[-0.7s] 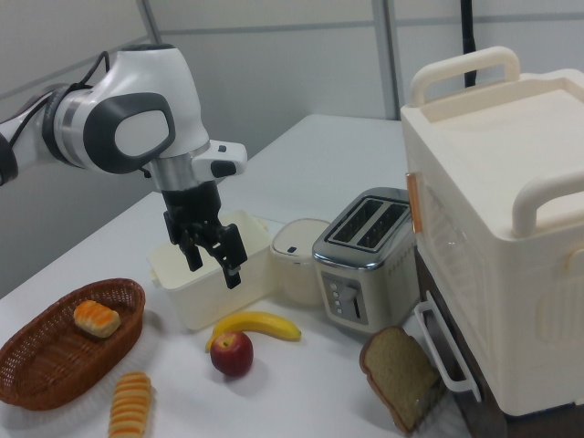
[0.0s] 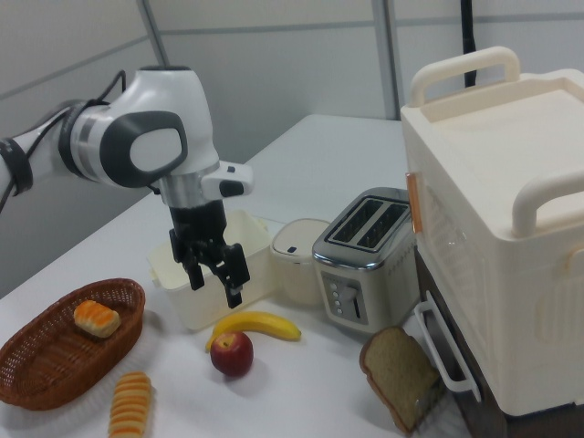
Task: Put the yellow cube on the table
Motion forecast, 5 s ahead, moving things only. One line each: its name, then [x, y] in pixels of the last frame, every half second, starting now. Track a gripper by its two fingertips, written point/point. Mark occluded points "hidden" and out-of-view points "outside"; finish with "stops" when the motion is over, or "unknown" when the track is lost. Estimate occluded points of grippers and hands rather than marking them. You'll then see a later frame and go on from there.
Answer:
yellow cube: hidden hidden hidden hidden hidden hidden hidden hidden hidden [326, 436] [302, 429]
gripper: [235, 307]/[201, 291] [235, 331]/[201, 317] [243, 345]/[209, 333] [244, 344]/[211, 333] [299, 360]/[264, 349] [375, 424]/[327, 404] outside outside outside outside [261, 395]/[234, 392]

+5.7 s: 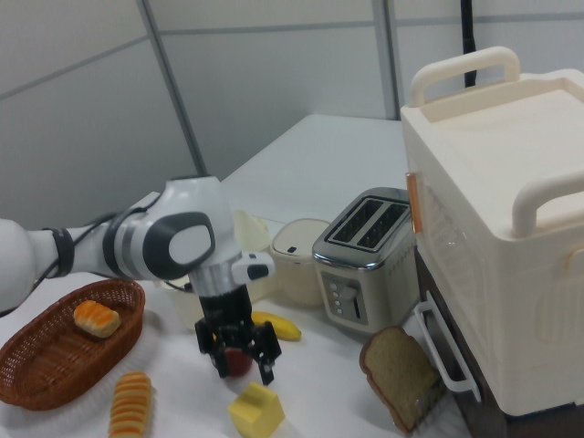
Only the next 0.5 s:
gripper: [268, 383]/[228, 377] [267, 306]/[232, 289]

